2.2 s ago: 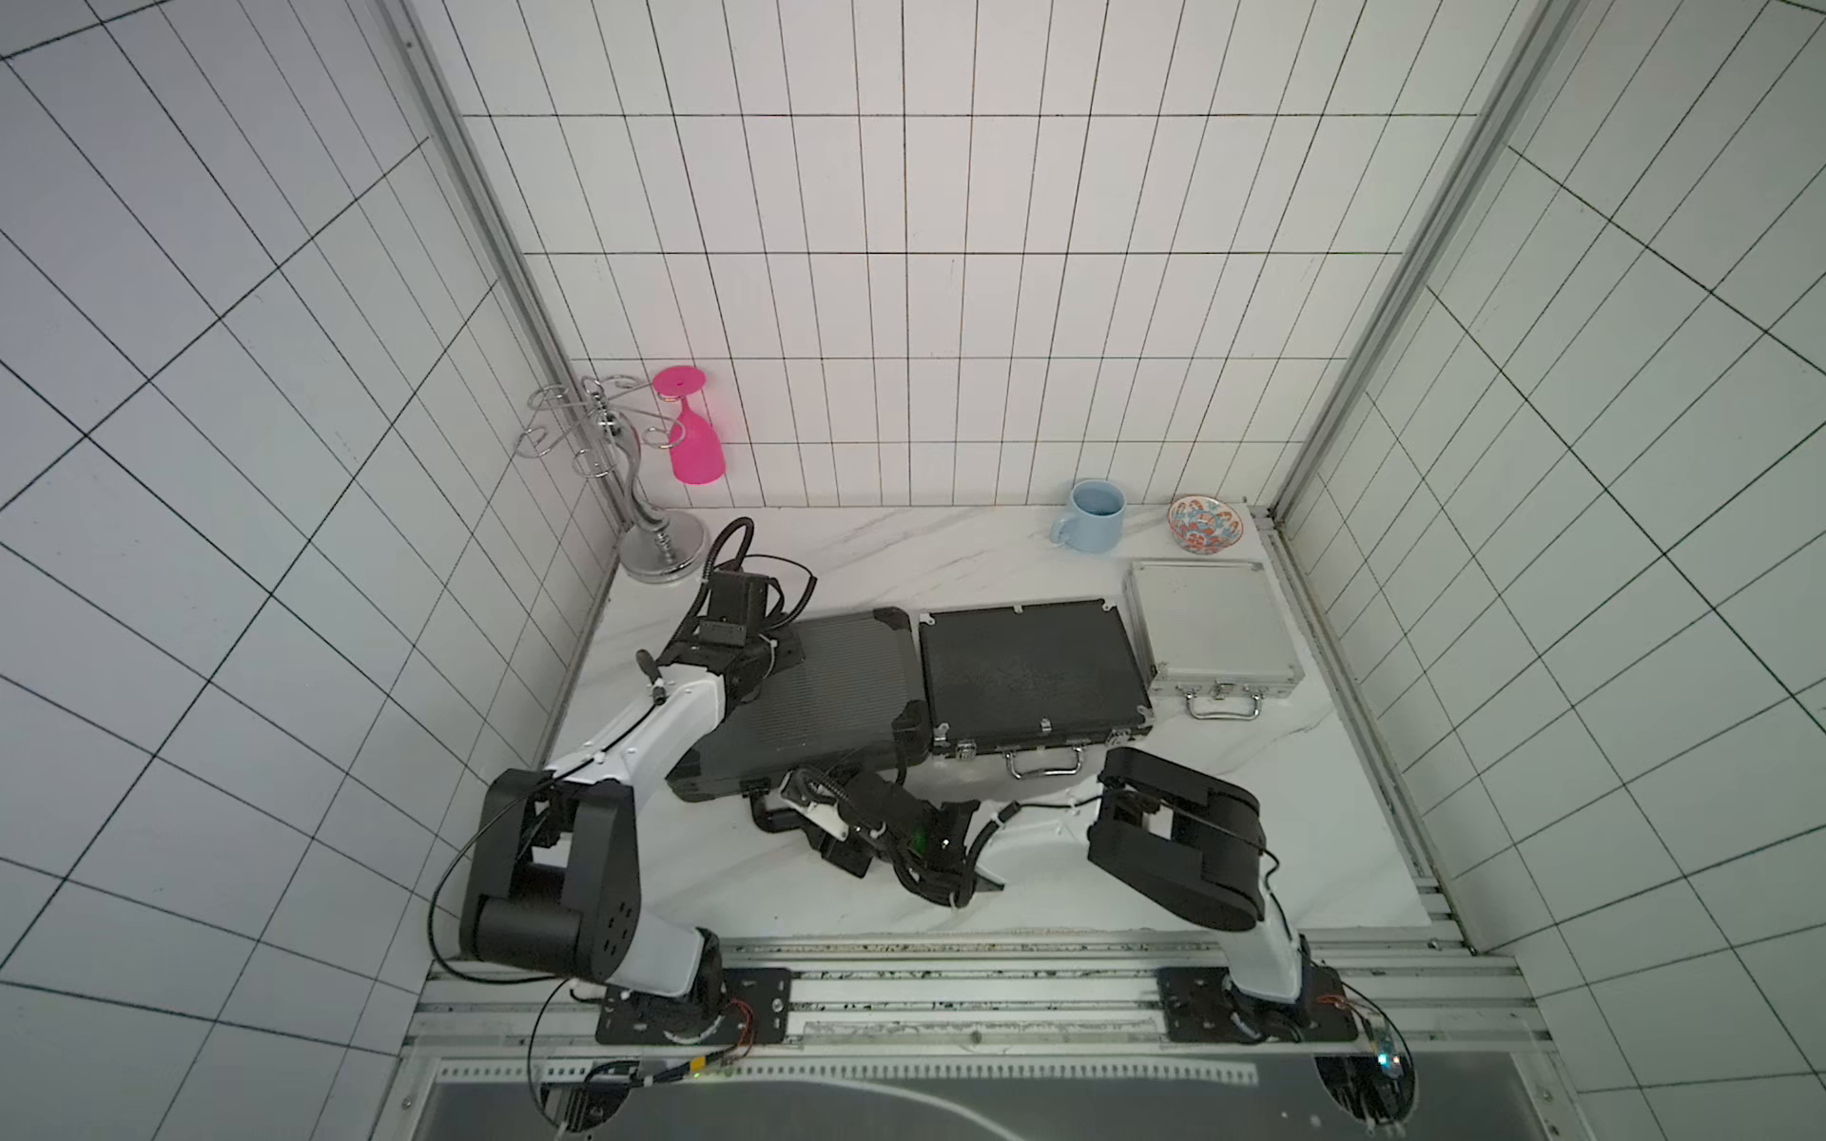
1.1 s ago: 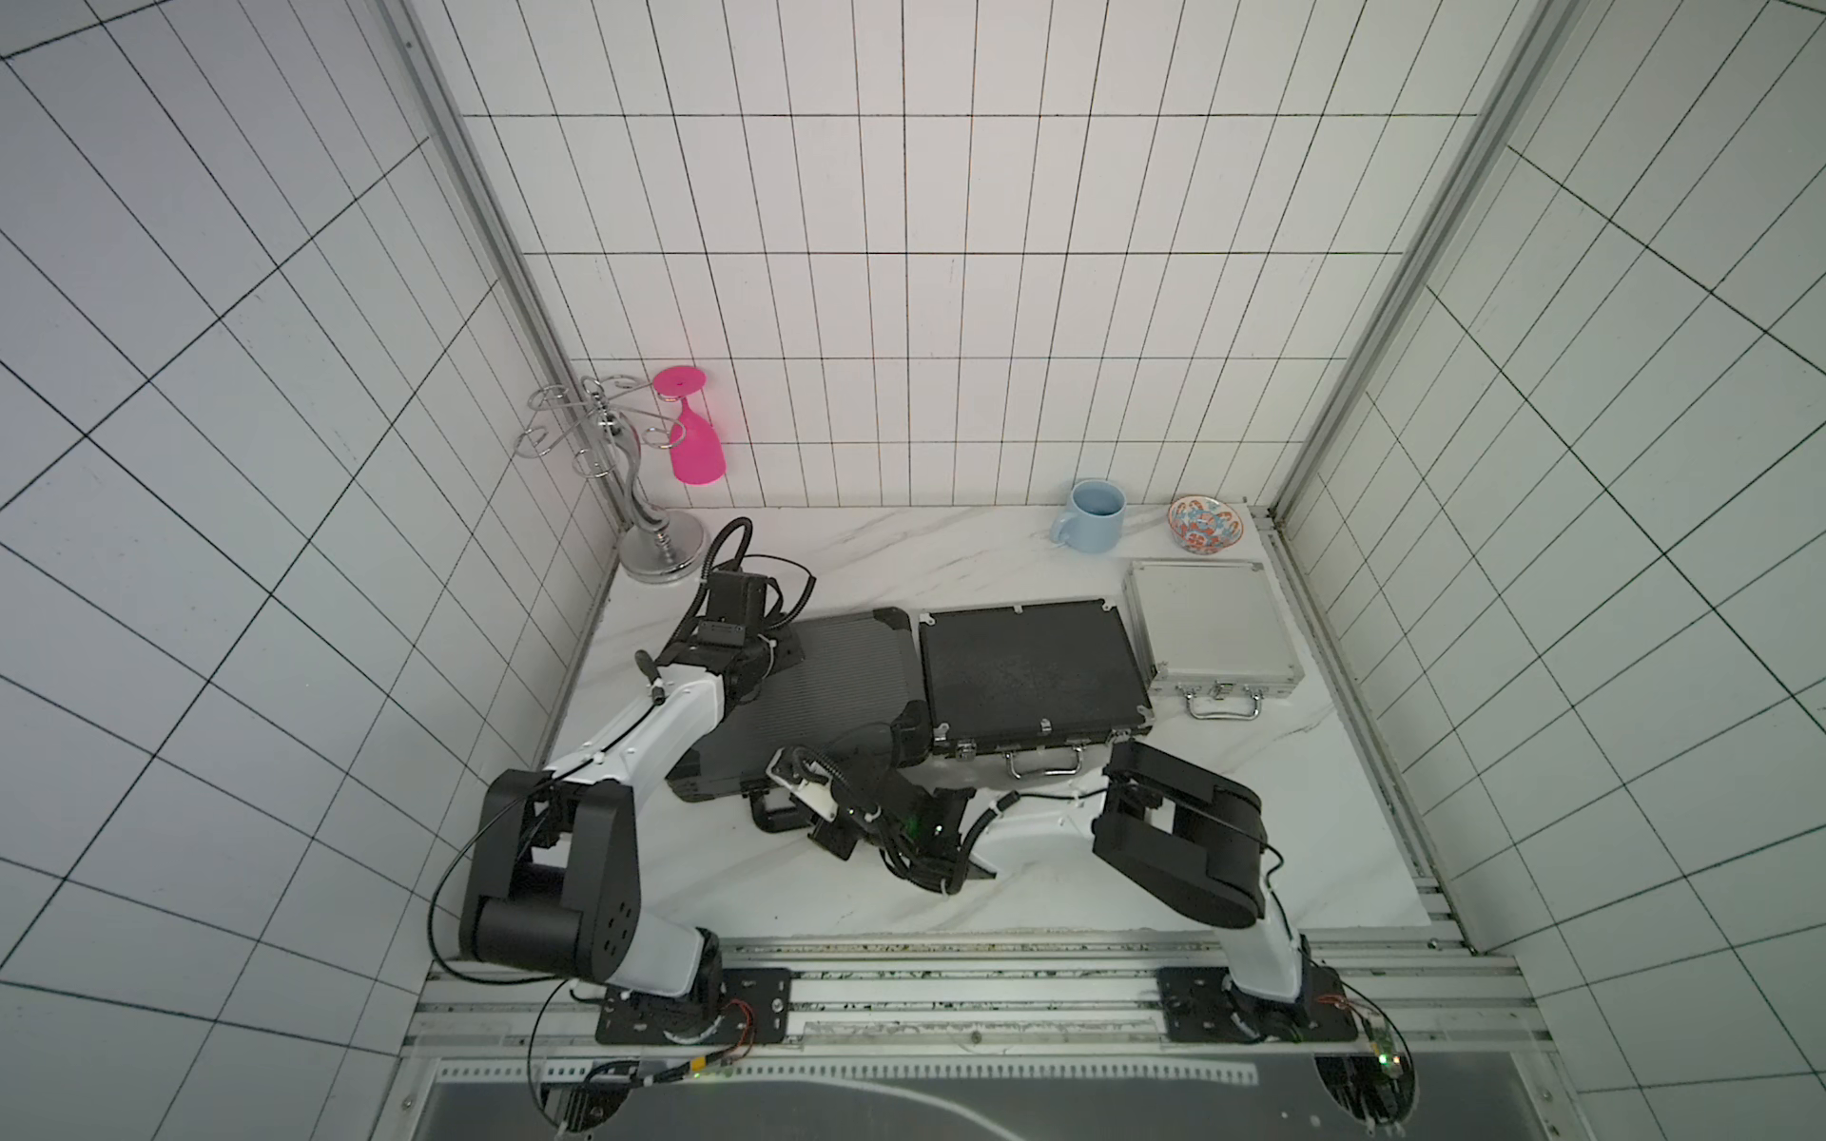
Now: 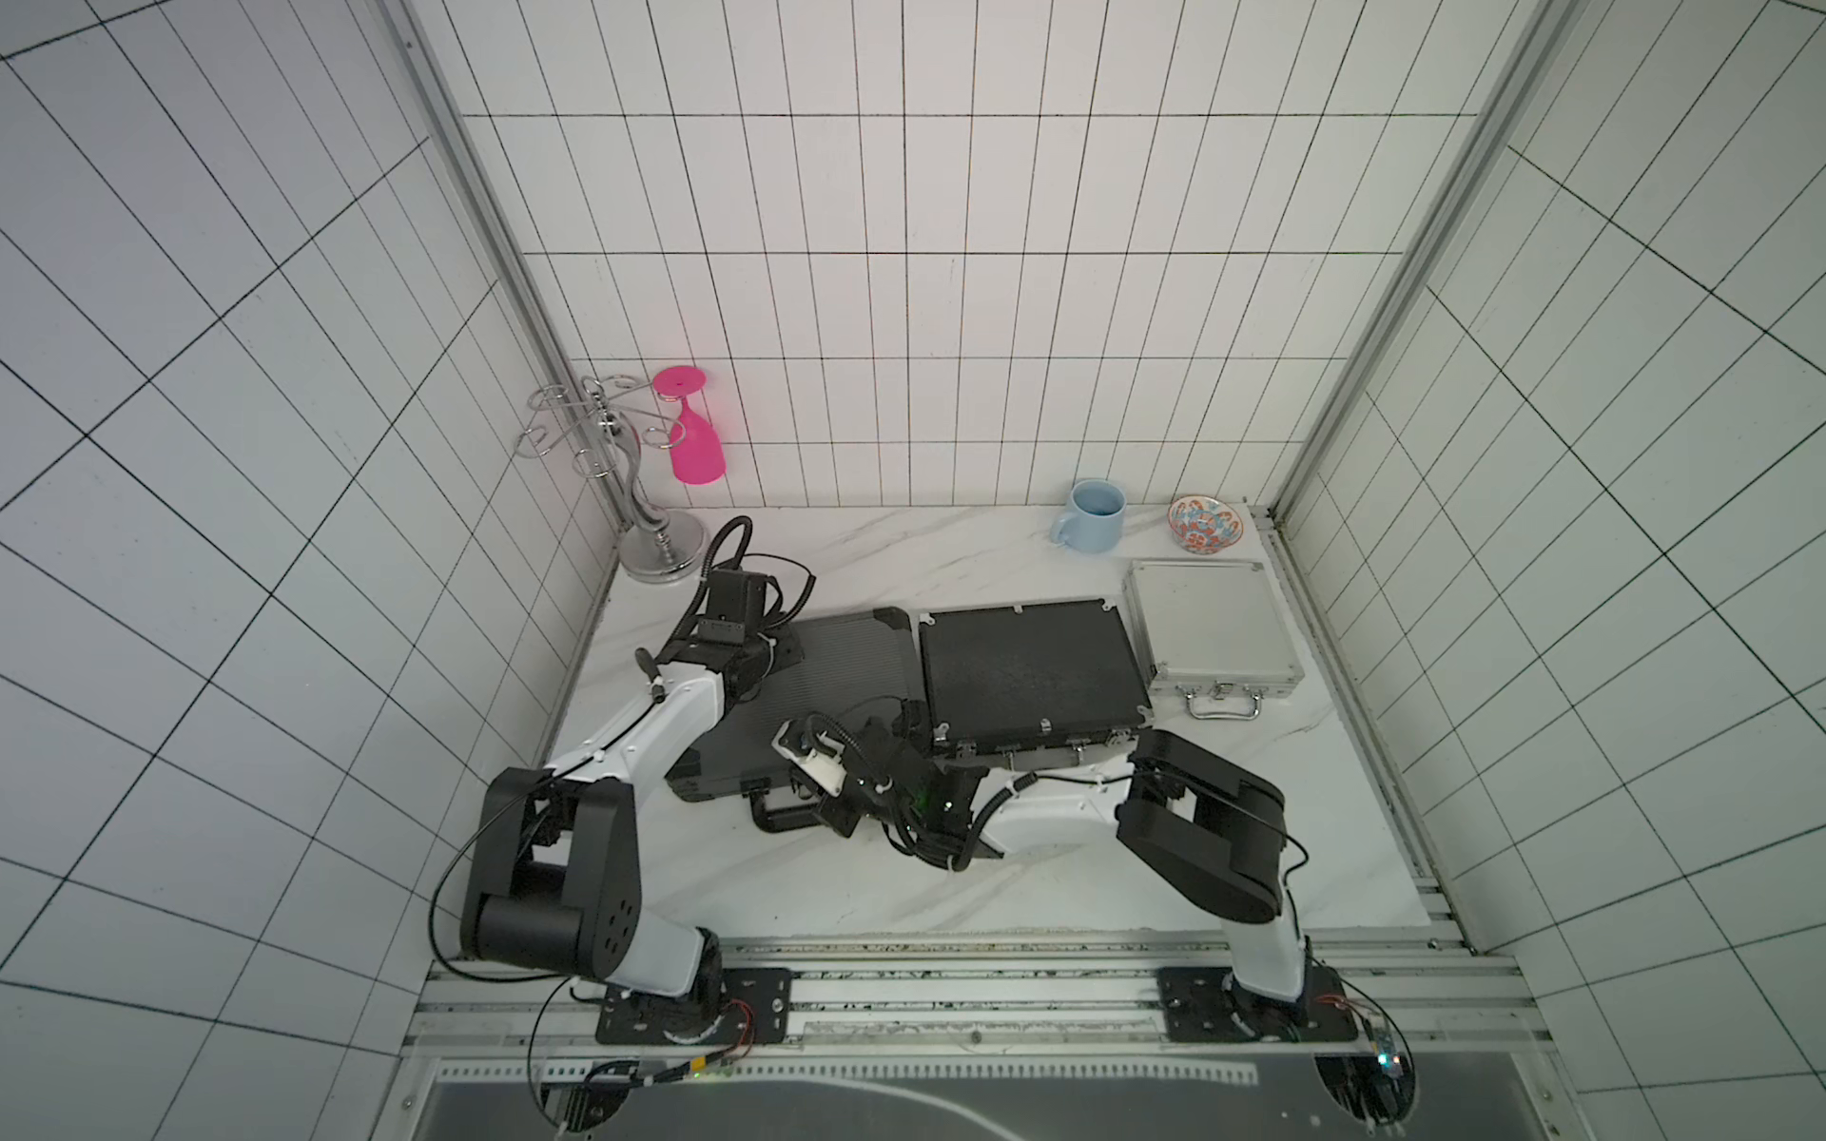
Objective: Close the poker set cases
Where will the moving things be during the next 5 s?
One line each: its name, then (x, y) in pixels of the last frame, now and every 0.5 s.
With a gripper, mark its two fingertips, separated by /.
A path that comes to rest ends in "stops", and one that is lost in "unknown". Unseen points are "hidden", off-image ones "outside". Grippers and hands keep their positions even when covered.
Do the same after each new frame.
robot's right gripper: (797, 768)/(804, 757) (803, 761)/(807, 755) (836, 752)/(838, 750) (817, 795)/(821, 787) (813, 805)/(821, 792) (808, 784)/(814, 776) stops

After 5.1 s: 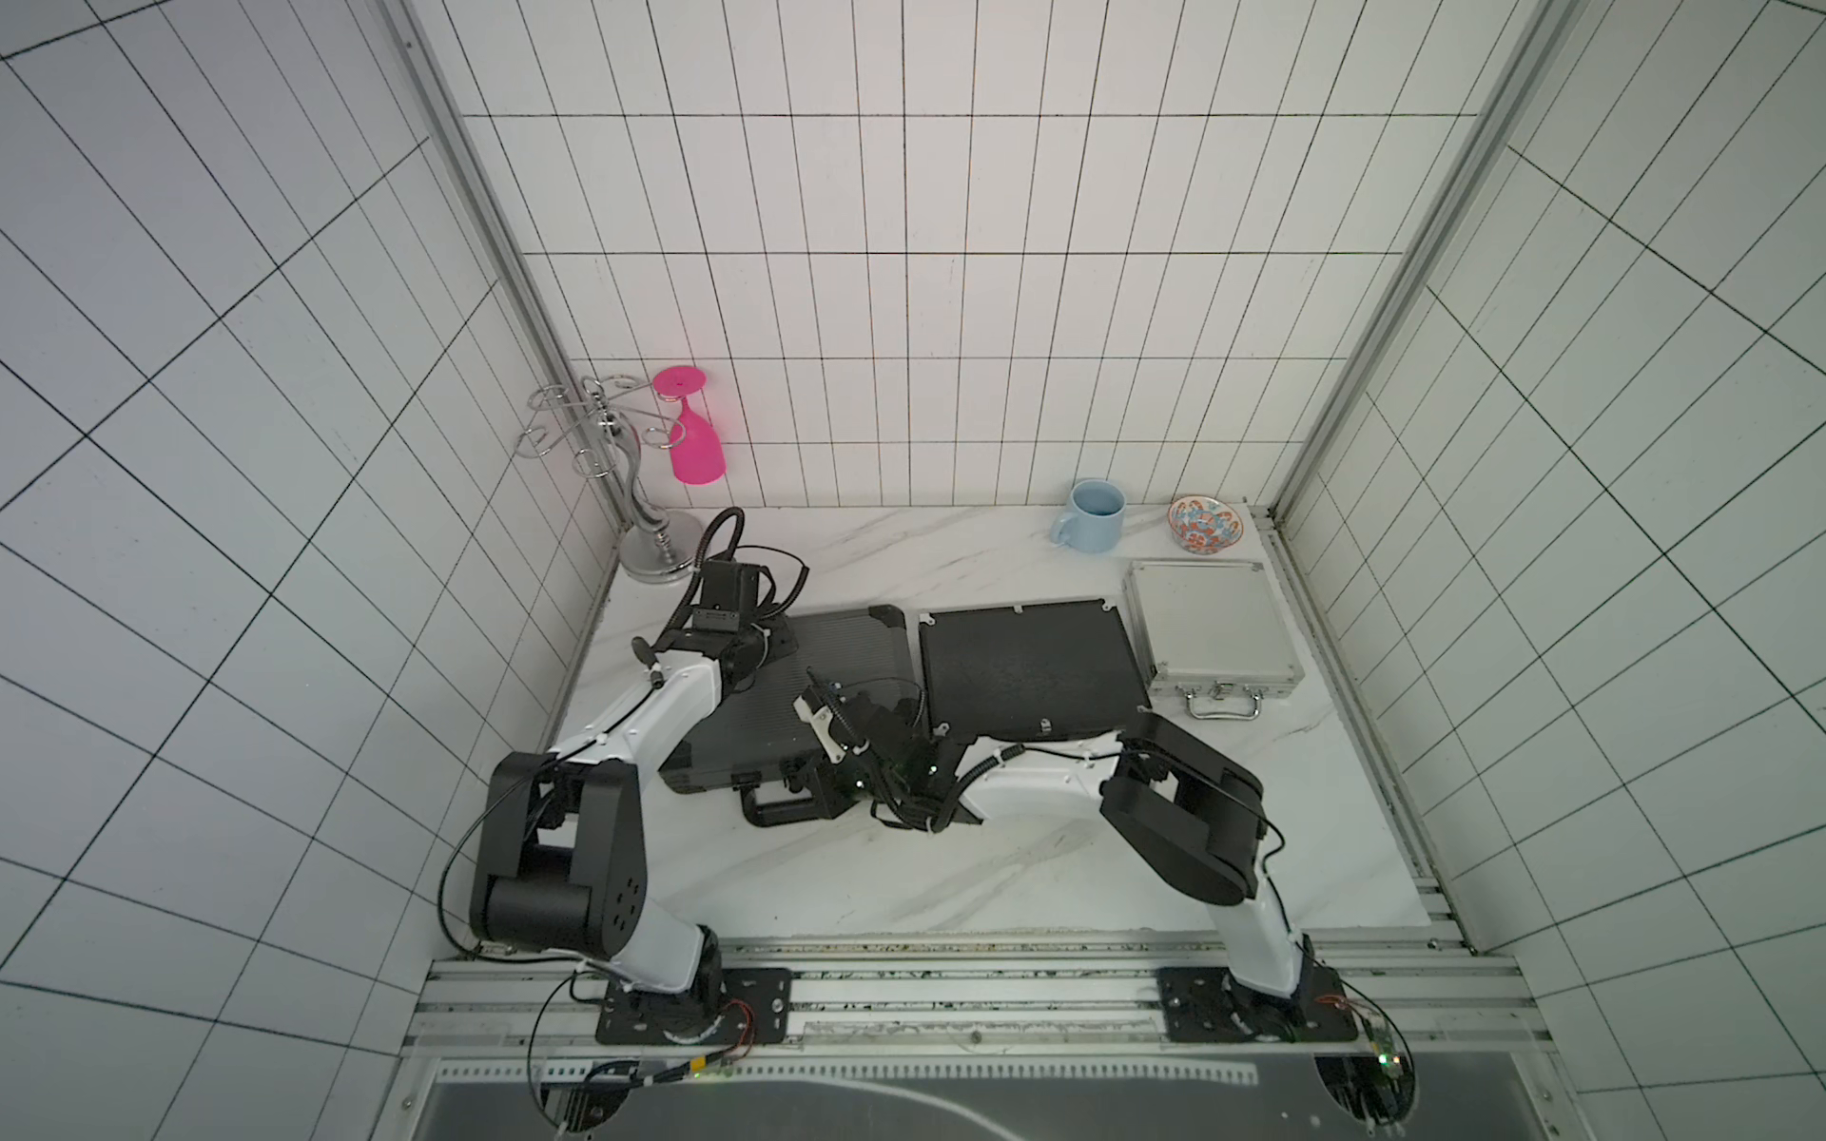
robot's right gripper: (800, 775)/(803, 773) (789, 759)/(804, 751) (810, 764)/(811, 763) (800, 816)/(802, 815) (785, 785)/(787, 783) (783, 778)/(785, 776) (784, 777)/(786, 775) (789, 774)/(791, 772) (794, 770)/(795, 768) (817, 751)/(818, 749) (854, 738)/(855, 737)

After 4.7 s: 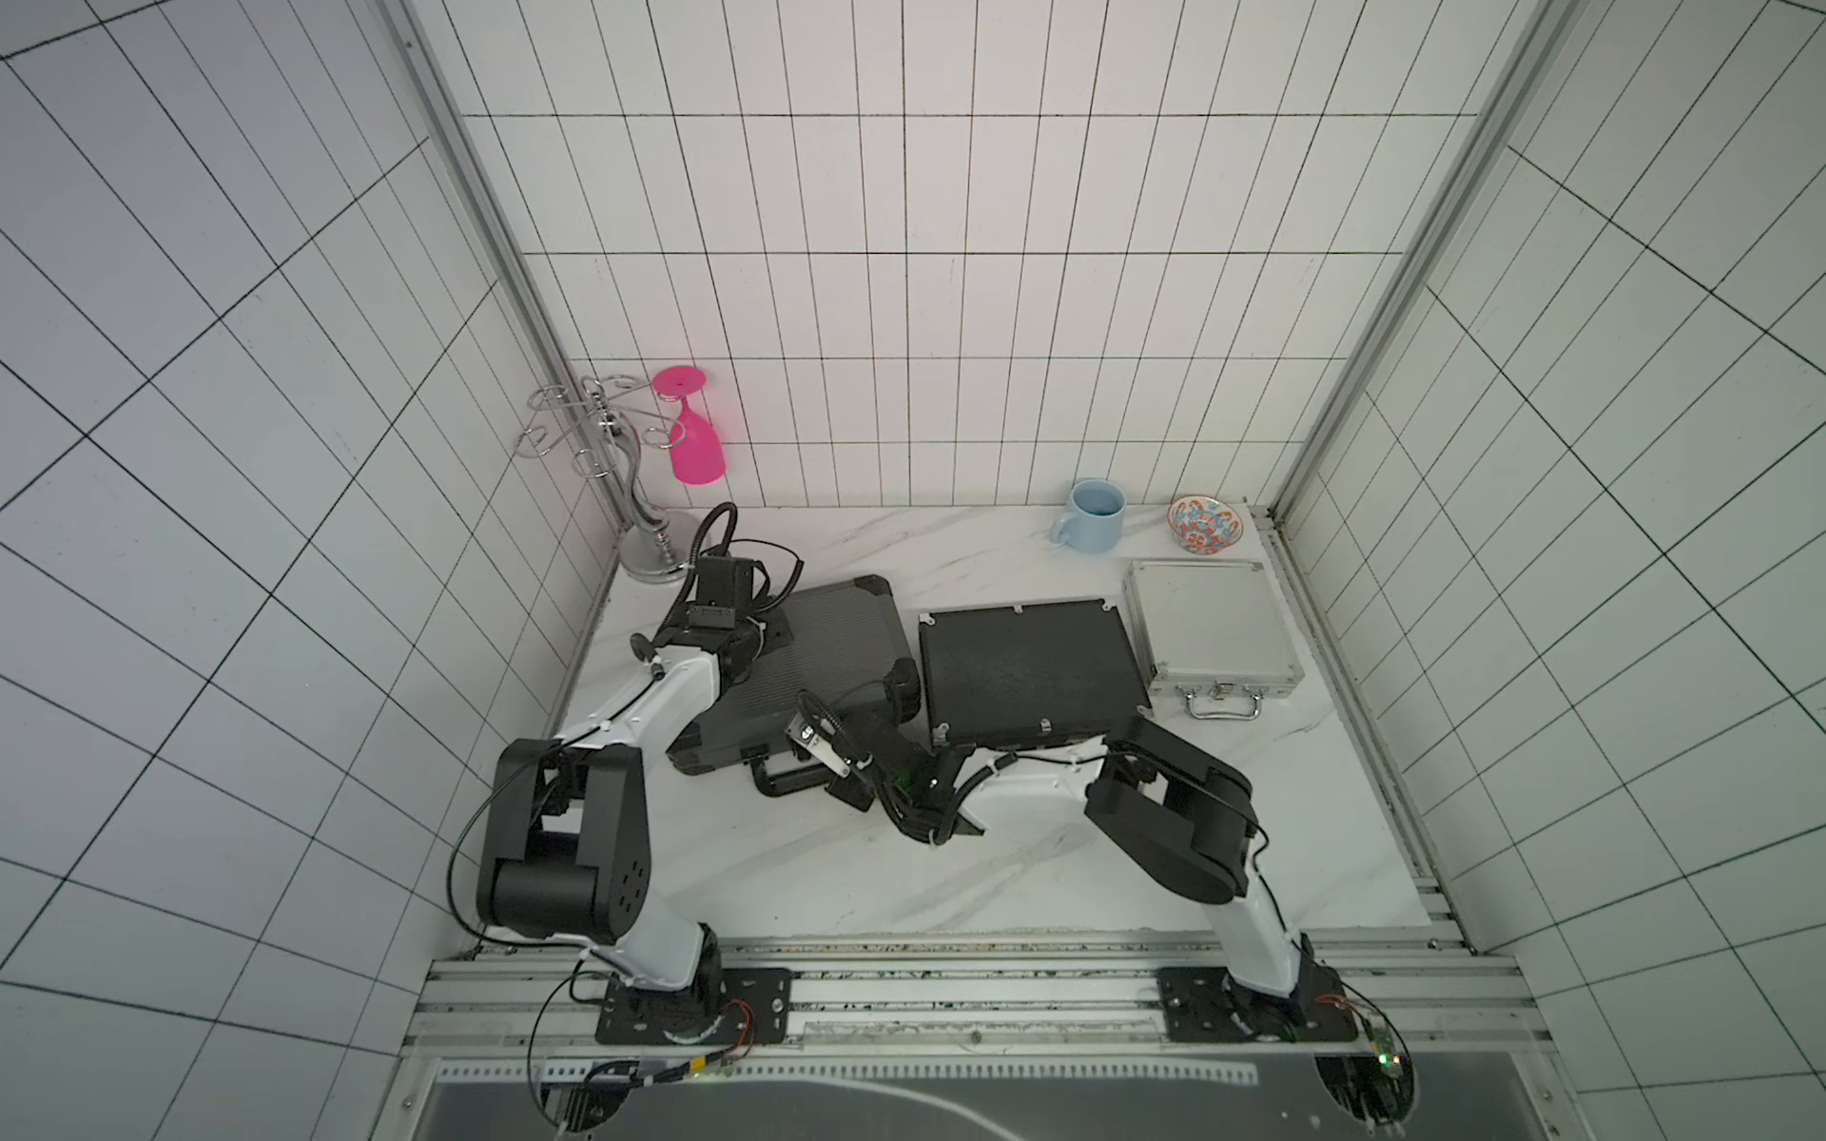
robot's right gripper: (834, 741)/(835, 739) (844, 763)/(846, 761) (812, 778)/(832, 765) (790, 771)/(814, 760) (815, 754)/(818, 753) (806, 760)/(807, 758) stops

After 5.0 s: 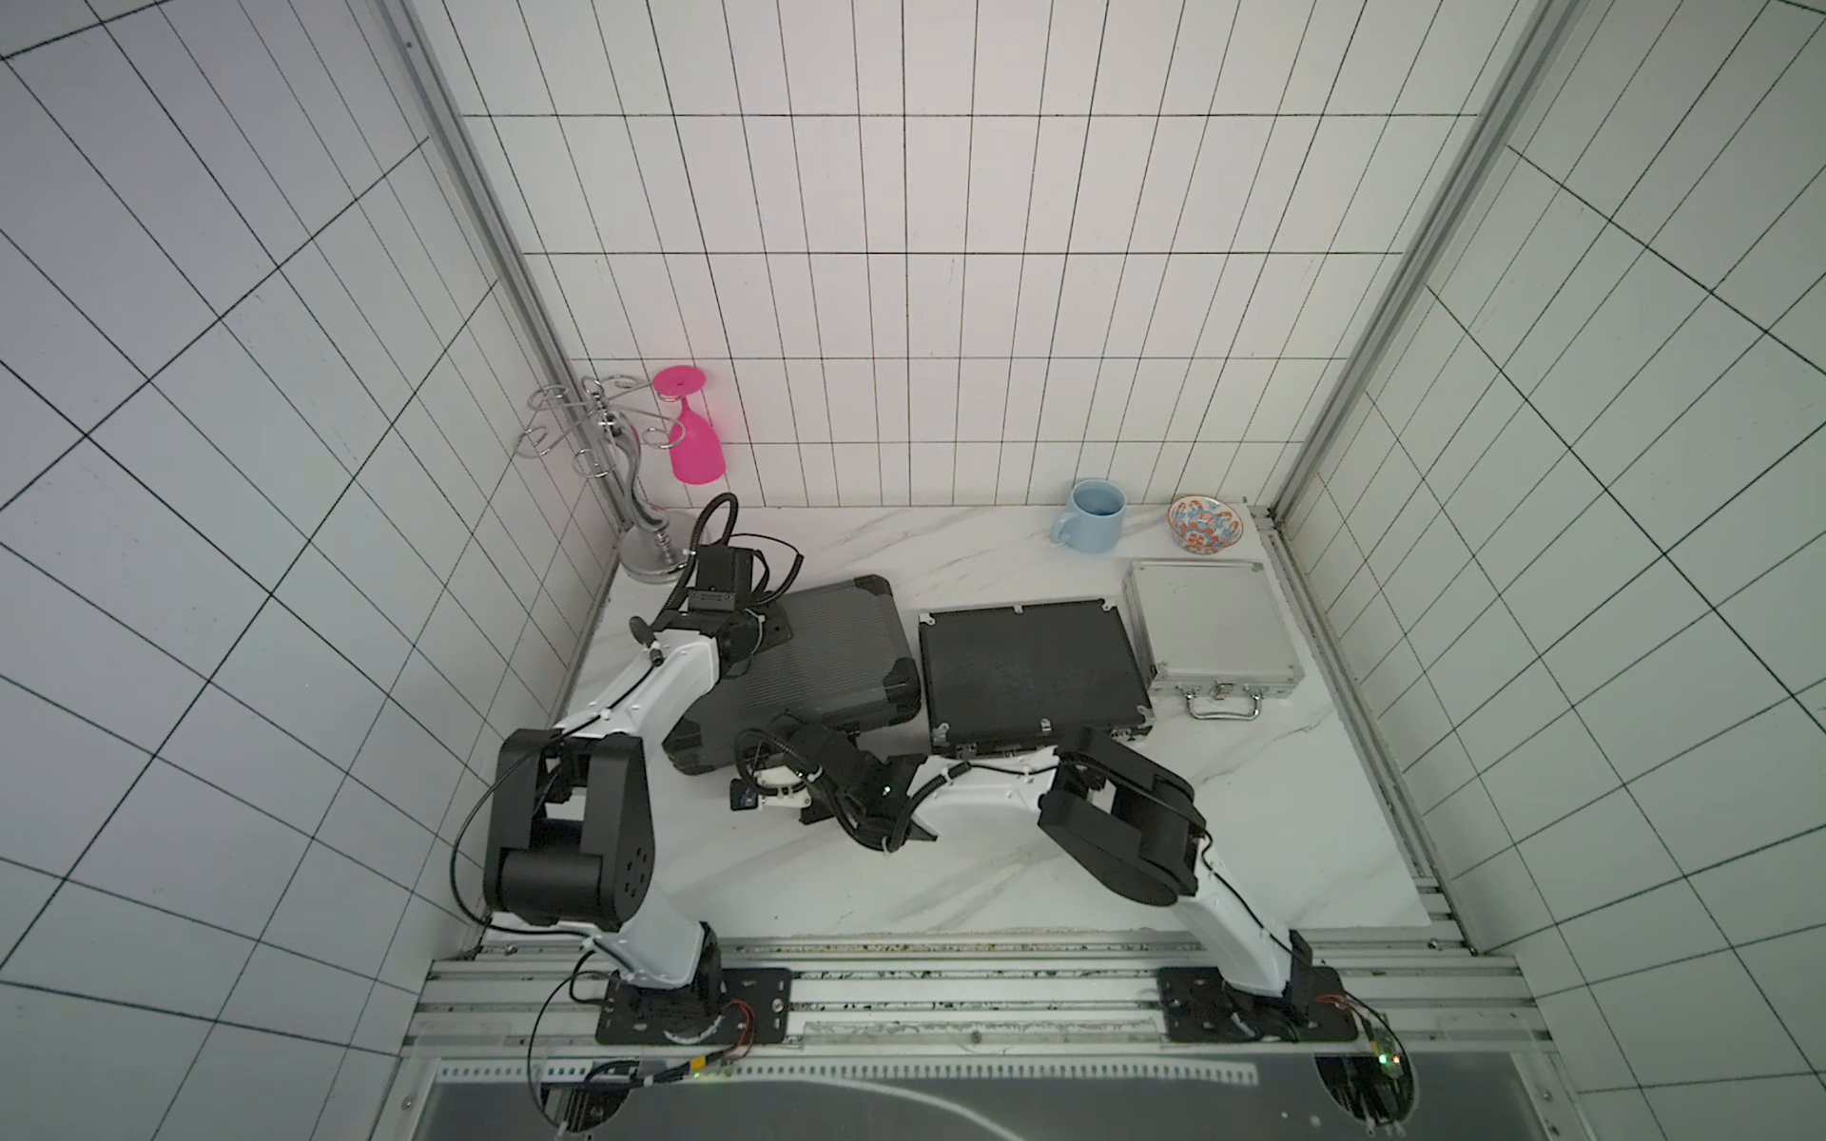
robot's right gripper: (797, 760)/(797, 757) (835, 742)/(835, 740) (825, 752)/(825, 750) (818, 749)/(818, 747) (810, 758)/(810, 755) (831, 734)/(840, 712) (857, 741)/(868, 727) (826, 774)/(835, 761) (807, 758)/(808, 756) stops

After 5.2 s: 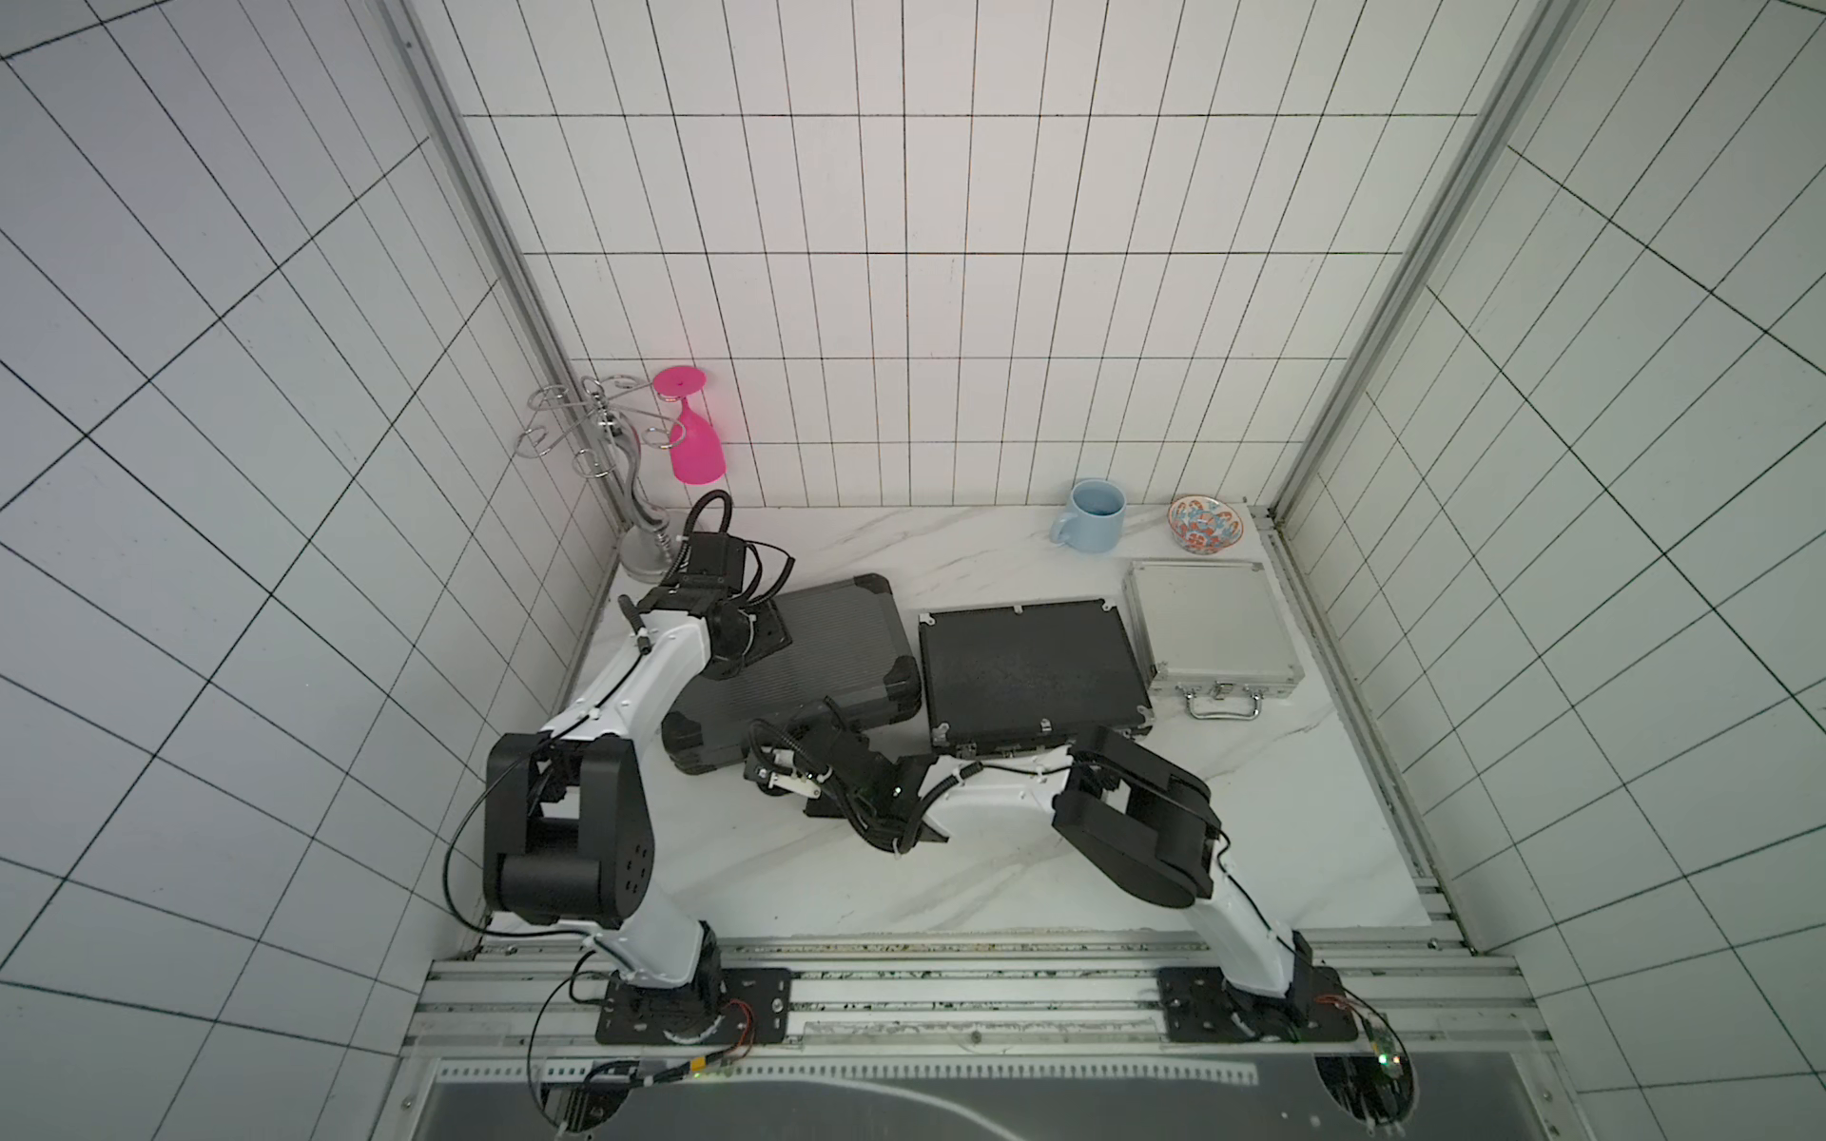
robot's right gripper: (810, 752)/(811, 750) (807, 755)/(807, 753) (803, 758)/(803, 756) (836, 733)/(837, 731) (862, 721)/(864, 714) (877, 736)/(898, 715) (850, 737)/(878, 722) (849, 740)/(879, 733) (850, 732)/(862, 729) stops

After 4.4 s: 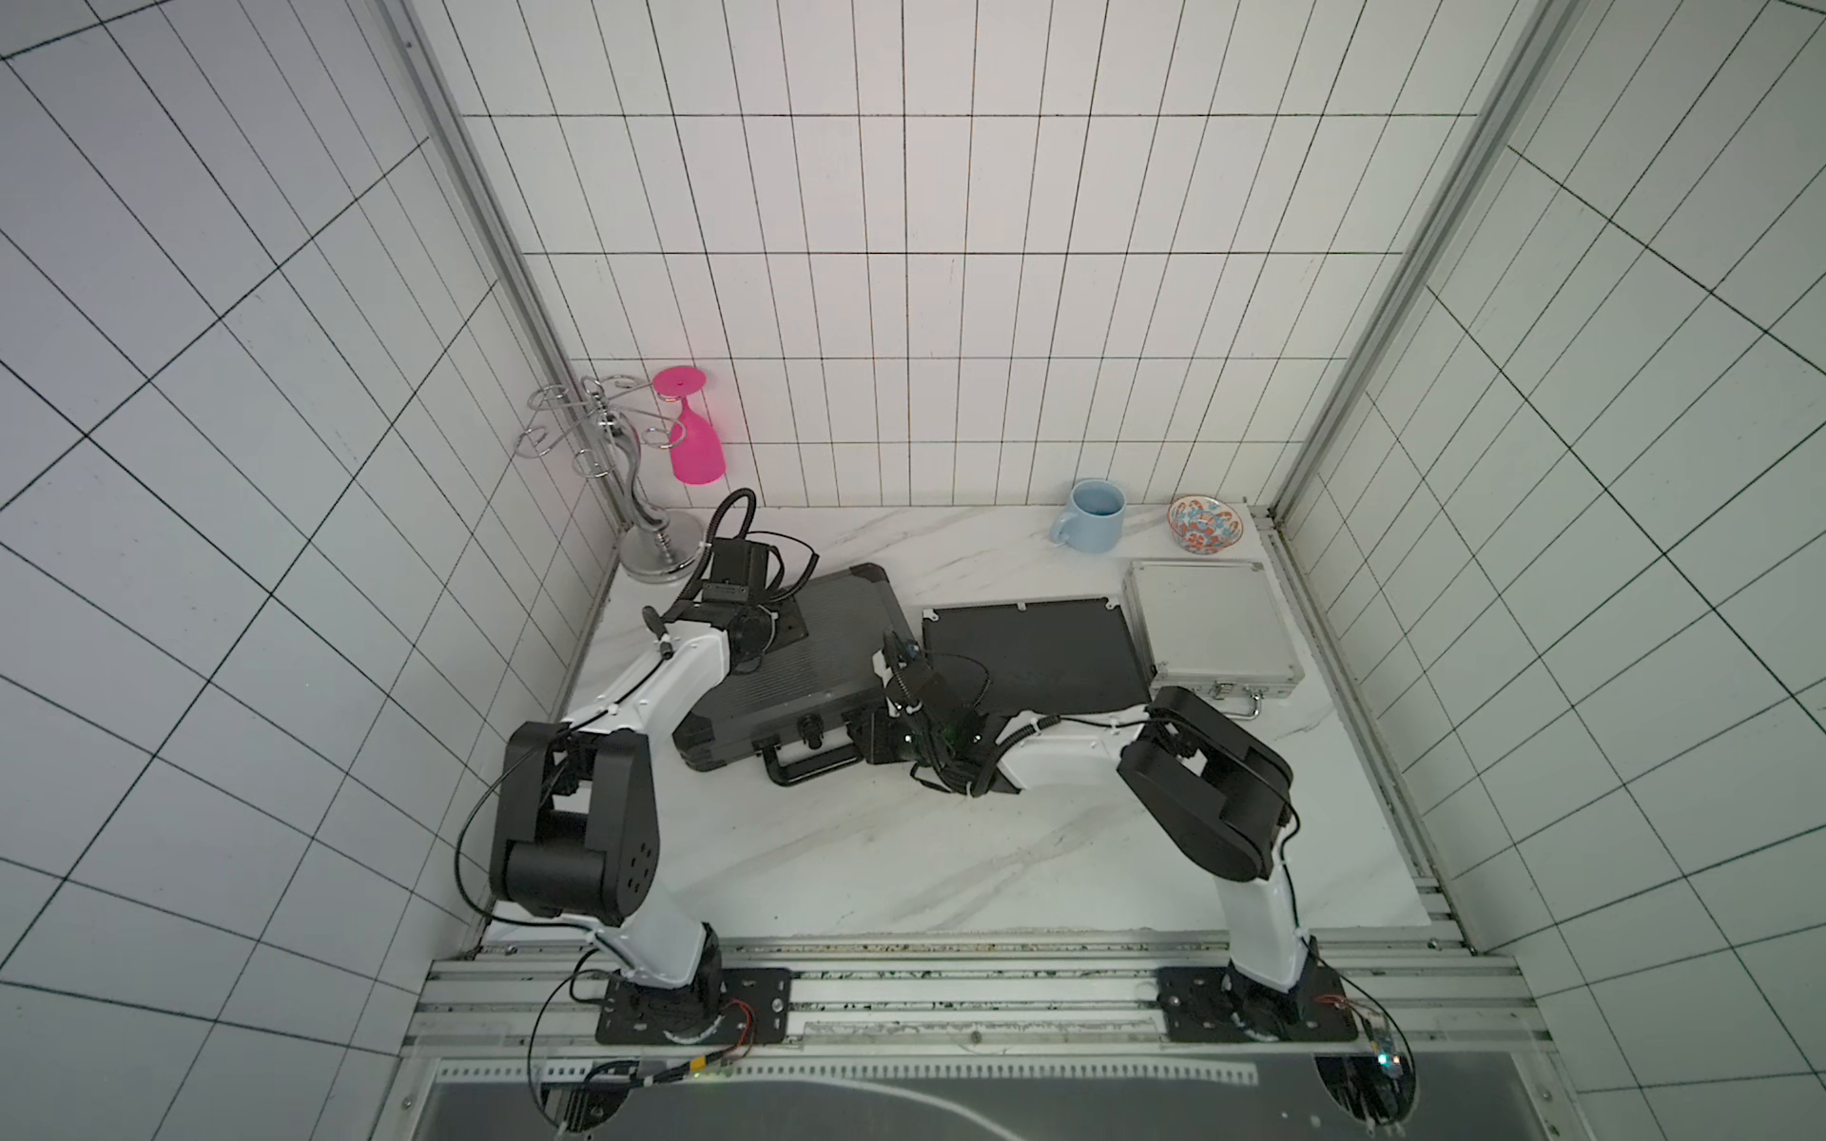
robot's left gripper: (766, 636)/(800, 622) (766, 653)/(802, 640) (766, 653)/(802, 640) (765, 662)/(802, 648) (764, 664)/(801, 651) (763, 664)/(799, 652) (763, 662)/(799, 650) (763, 662)/(800, 650) (763, 662)/(800, 650) (763, 664)/(801, 652) (758, 700)/(798, 691)
robot's right gripper: (851, 727)/(863, 726) (842, 731)/(860, 729) (837, 731)/(859, 730) (828, 728)/(857, 730) (814, 721)/(842, 723) (773, 692)/(792, 686) (848, 742)/(876, 739) (840, 744)/(870, 741) (828, 731)/(856, 730) stops

